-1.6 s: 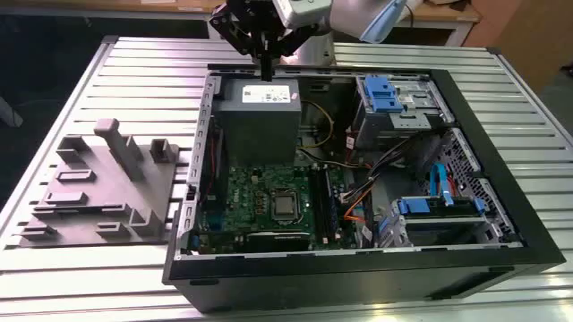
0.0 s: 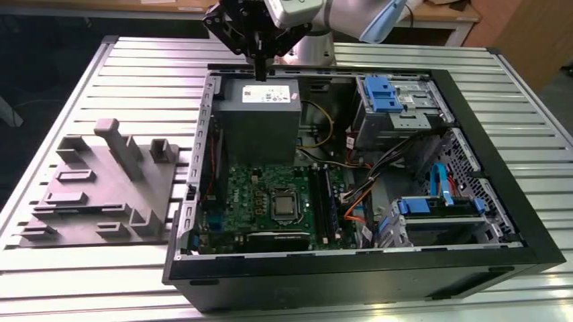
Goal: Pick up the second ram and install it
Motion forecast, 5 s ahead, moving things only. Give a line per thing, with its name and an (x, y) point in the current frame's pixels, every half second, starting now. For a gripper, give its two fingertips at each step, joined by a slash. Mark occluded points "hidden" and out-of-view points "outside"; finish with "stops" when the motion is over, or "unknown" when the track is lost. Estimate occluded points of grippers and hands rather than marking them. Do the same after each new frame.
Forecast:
gripper: (262, 78)/(262, 78) (258, 78)/(258, 78) (254, 78)/(254, 78) (250, 78)/(250, 78) (245, 78)/(245, 78) (239, 78)/(238, 78) (233, 78)/(233, 78) (228, 78)/(227, 78) (223, 78)/(222, 78) (218, 78)/(218, 78) (213, 78)/(213, 78)

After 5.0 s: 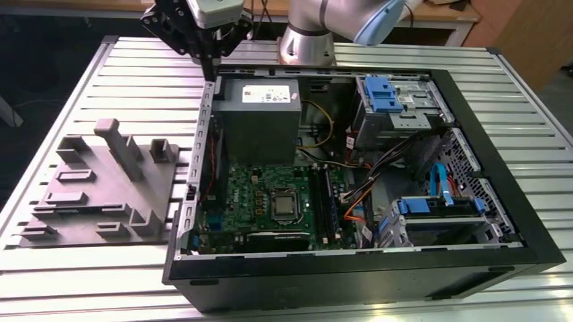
gripper: (213, 78)/(213, 78) (208, 78)/(208, 78) (203, 78)/(203, 78) (198, 78)/(198, 78) (192, 79)/(192, 79) (185, 79)/(185, 79) (177, 79)/(177, 79) (169, 79)/(168, 79) (159, 80)/(159, 80) (148, 80)/(148, 80) (137, 80)/(137, 80)

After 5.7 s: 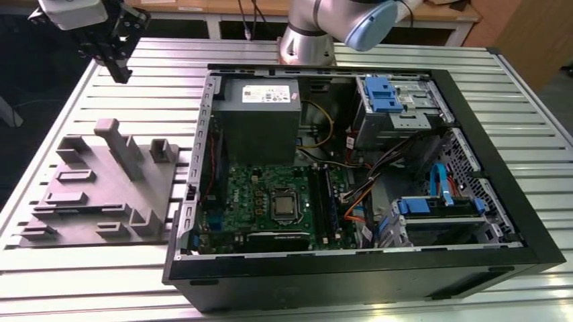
gripper: (126, 80)/(126, 80) (116, 80)/(116, 80) (107, 80)/(107, 80) (99, 80)/(99, 80) (95, 84)/(95, 84) (92, 89)/(92, 89) (88, 95)/(88, 95) (84, 100)/(84, 100) (81, 106)/(81, 106) (78, 112)/(78, 112) (76, 118)/(76, 118)

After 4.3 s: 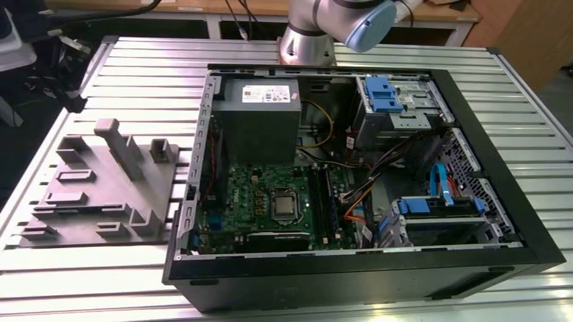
gripper: (79, 109)/(79, 109) (77, 115)/(77, 115) (75, 121)/(75, 121) (73, 127)/(73, 127) (70, 133)/(70, 133) (67, 138)/(67, 138) (64, 143)/(63, 143) (62, 148)/(62, 148) (61, 152)/(61, 152) (59, 157)/(58, 157) (58, 162)/(57, 162)

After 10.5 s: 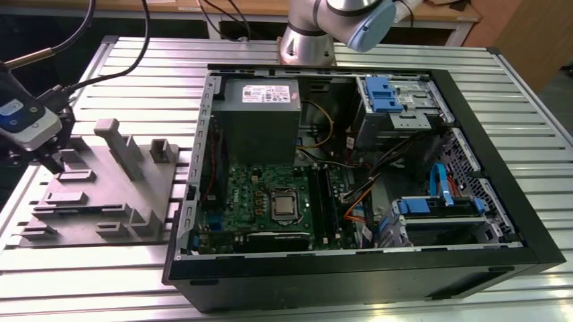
gripper: (60, 169)/(60, 169) (60, 169)/(60, 169) (60, 170)/(60, 170) (60, 171)/(60, 171) (61, 172)/(60, 172) (61, 173)/(61, 173) (61, 174)/(61, 174) (62, 176)/(62, 176) (63, 177)/(63, 177) stops

